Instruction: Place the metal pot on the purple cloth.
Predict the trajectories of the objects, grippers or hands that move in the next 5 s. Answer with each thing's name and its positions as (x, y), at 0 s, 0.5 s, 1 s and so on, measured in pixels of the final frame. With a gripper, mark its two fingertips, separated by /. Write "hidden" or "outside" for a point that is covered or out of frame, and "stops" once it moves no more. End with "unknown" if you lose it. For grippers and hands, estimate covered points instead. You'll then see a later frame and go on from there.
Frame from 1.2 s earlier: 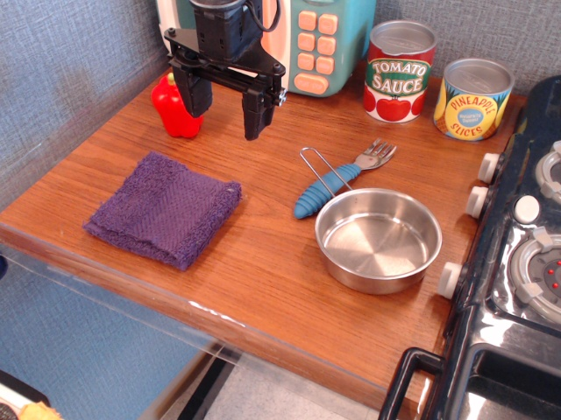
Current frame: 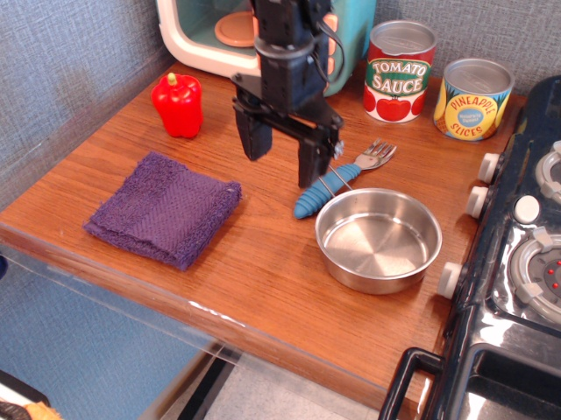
metal pot with wire handle: (377, 238) (376, 242) (375, 247) (377, 255) (383, 258) (345, 212) (252, 166) (168, 173) (136, 187) (140, 198) (141, 202)
black robot gripper: (254, 158)/(306, 186) (267, 198)/(323, 225) (281, 237)/(341, 264) (295, 255)/(338, 276) (309, 249)/(331, 259) (269, 207)/(288, 211) (177, 175)/(194, 178) (99, 189)/(117, 188) (70, 204)/(89, 201) (75, 212)/(98, 208) (95, 193)/(140, 193)

